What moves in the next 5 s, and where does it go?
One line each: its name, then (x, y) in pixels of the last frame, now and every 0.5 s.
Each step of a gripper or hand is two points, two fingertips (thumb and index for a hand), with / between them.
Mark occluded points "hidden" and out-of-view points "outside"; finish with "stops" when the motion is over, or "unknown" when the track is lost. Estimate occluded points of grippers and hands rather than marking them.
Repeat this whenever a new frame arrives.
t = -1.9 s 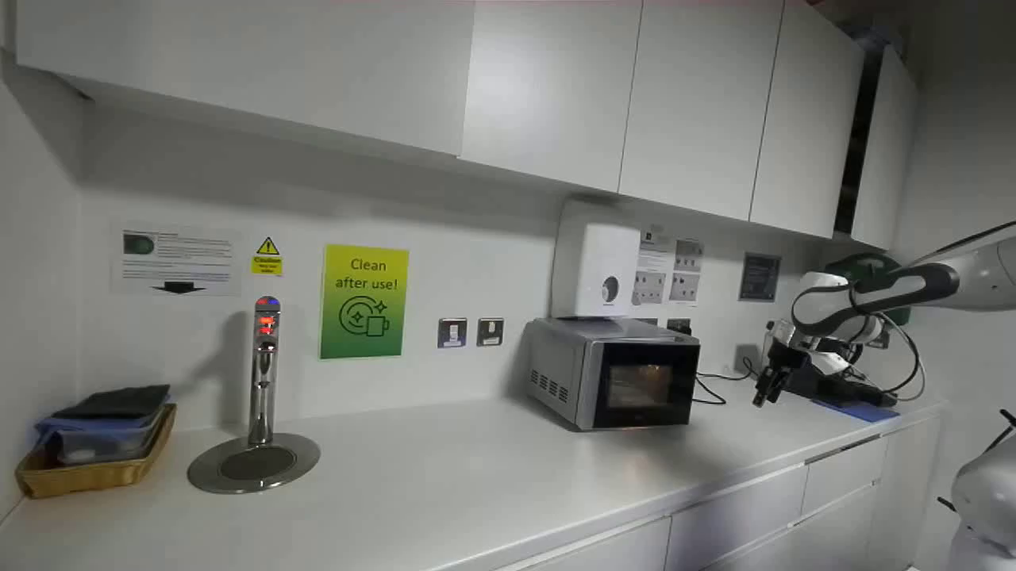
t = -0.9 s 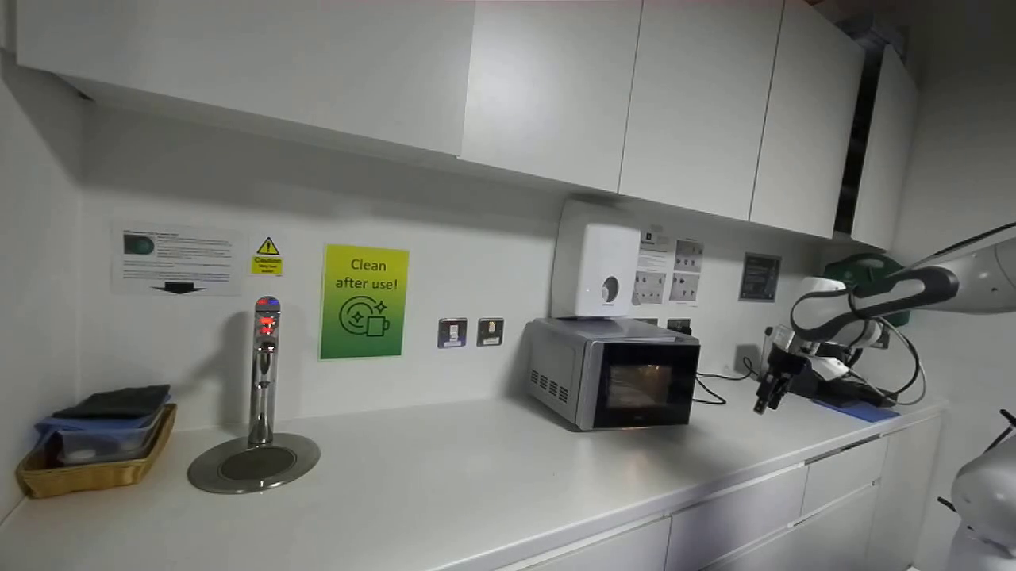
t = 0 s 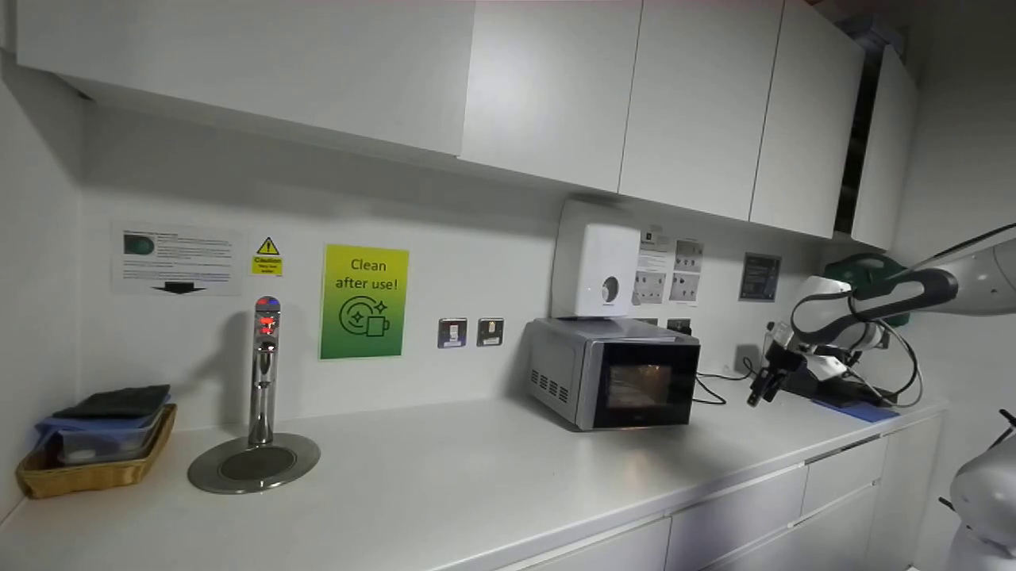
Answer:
gripper: (765, 400)/(750, 405) (763, 390)/(746, 394) (763, 384)/(742, 386) (760, 382)/(740, 383) (743, 385)/(736, 386) (719, 382)/(718, 382) (706, 379)/(706, 379) (706, 377)/(706, 377) stops

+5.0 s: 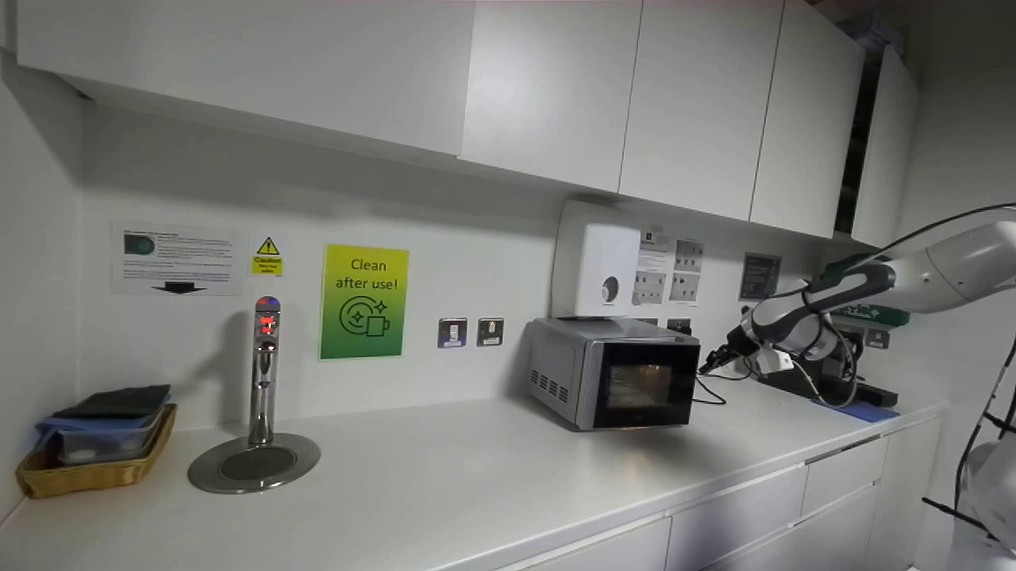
gripper: (701, 372)/(701, 372) (694, 365)/(694, 365) (685, 359)/(685, 359) (681, 354)/(681, 354) (681, 353)/(680, 353) (681, 353)/(680, 353) (678, 352)/(678, 352) (674, 350)/(674, 350) (678, 355)/(678, 355) (688, 376)/(688, 376) (695, 382)/(695, 382)

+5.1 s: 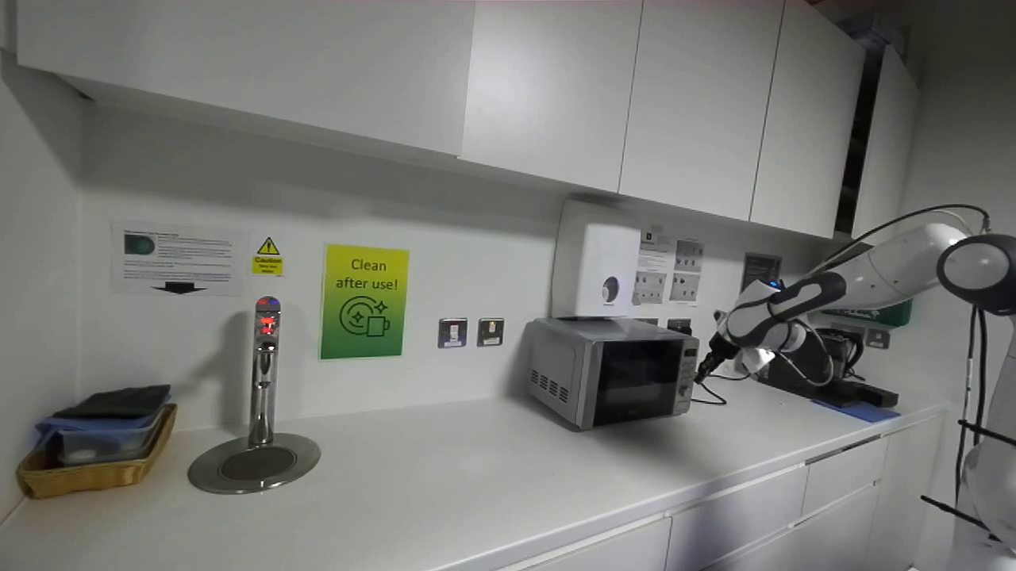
gripper: (696, 381)/(696, 382) (707, 372)/(707, 372) (716, 368)/(716, 368) stops

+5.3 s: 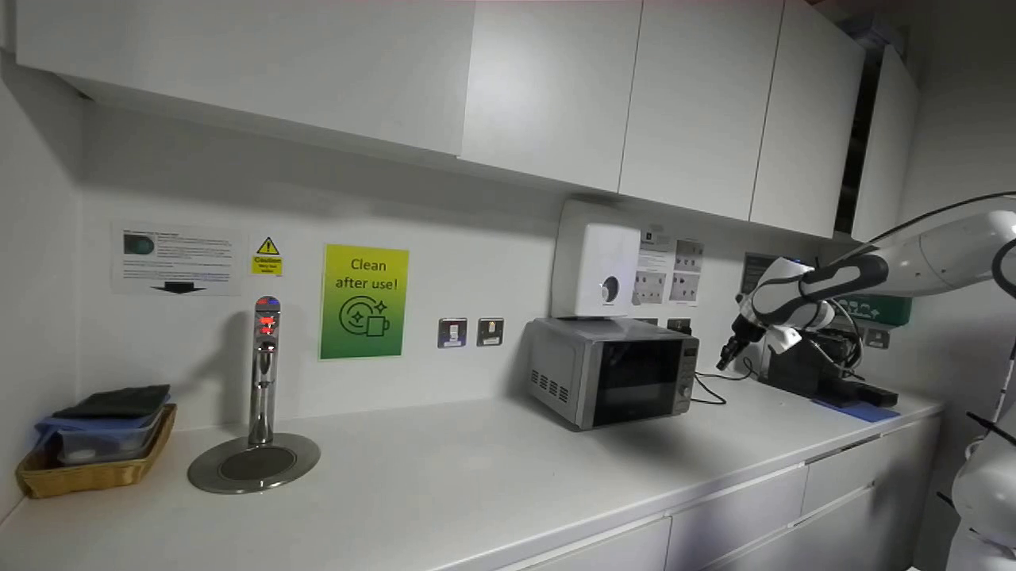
human hand: outside outside (933, 501)/(927, 512) (924, 504)/(917, 517) (929, 502)/(923, 512) (939, 477)/(930, 484) outside outside outside outside outside

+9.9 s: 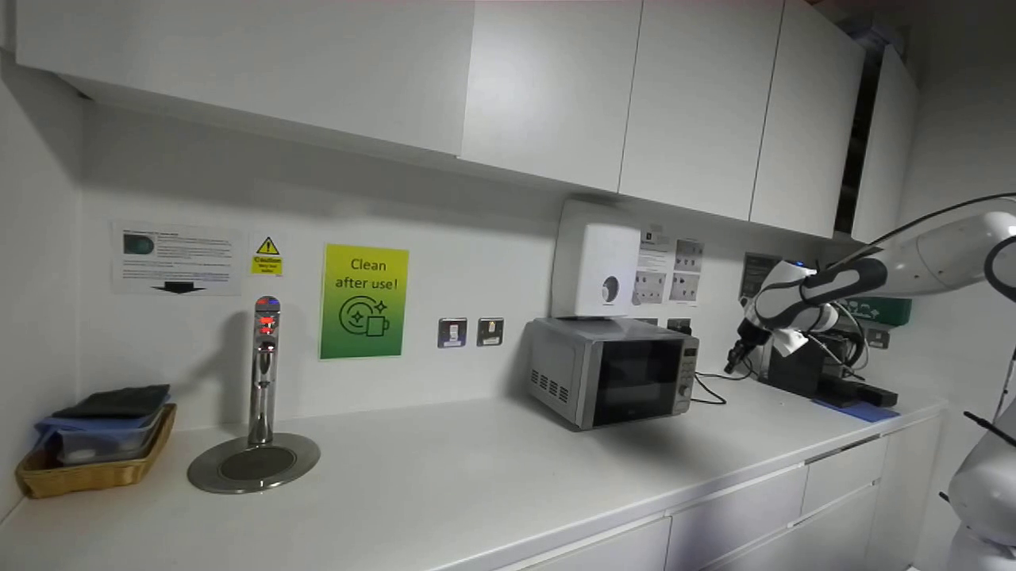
gripper: (727, 372)/(727, 372) (734, 380)/(734, 380) (728, 382)/(727, 382) (719, 380)/(719, 380) (715, 377)/(715, 377) (713, 378)/(713, 378) (713, 379)/(712, 379) (707, 377)/(707, 377) stops

